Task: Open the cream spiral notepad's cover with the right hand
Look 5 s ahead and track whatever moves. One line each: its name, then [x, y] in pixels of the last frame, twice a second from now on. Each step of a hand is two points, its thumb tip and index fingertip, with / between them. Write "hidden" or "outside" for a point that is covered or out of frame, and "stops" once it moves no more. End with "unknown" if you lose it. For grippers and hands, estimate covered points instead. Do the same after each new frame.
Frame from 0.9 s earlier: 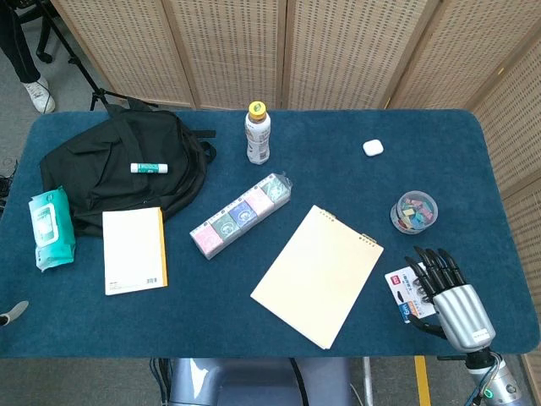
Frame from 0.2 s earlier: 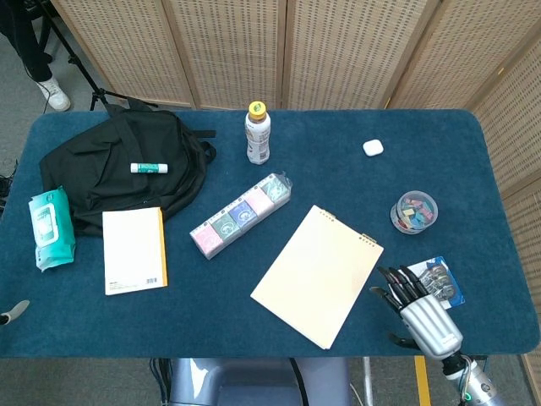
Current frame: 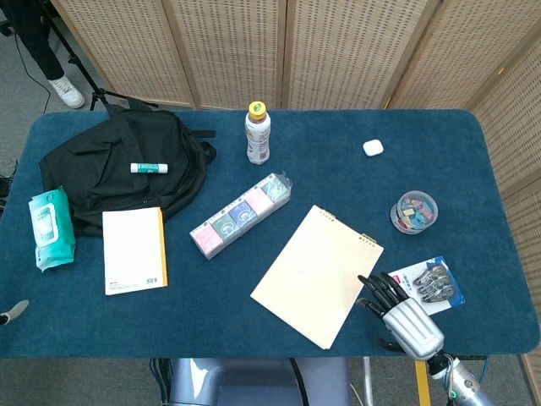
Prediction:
left robot hand: [28, 302]/[0, 236] [30, 302]/[0, 235] [30, 302]/[0, 235] [32, 303]/[2, 235] [34, 303]/[4, 235] [35, 303]/[7, 235] [35, 303]/[8, 235] stops
right robot hand: [378, 341]/[357, 301] [357, 341]/[336, 313] [343, 341]/[324, 323] [337, 339]/[320, 323] [330, 339]/[314, 322] [323, 336]/[308, 318] [320, 329]/[304, 308] [321, 326]/[300, 299] [322, 324]/[305, 304] [323, 329]/[313, 315] [324, 334]/[317, 325]

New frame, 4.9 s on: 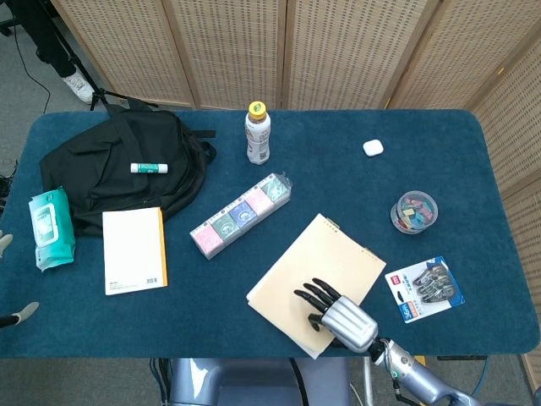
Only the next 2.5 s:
cream spiral notepad: [317, 285] [316, 285] [320, 272] [340, 260] [356, 250] [356, 247]
left robot hand: [38, 304]/[11, 236] [38, 304]/[11, 236] [38, 304]/[11, 236] [46, 304]/[24, 237] [51, 304]/[31, 238] [45, 303]/[21, 237]
right robot hand: [326, 340]/[318, 331] [315, 310]/[314, 302] [356, 228]/[359, 209] [400, 209]/[417, 171] [432, 199]/[458, 144] [420, 221]/[440, 161]

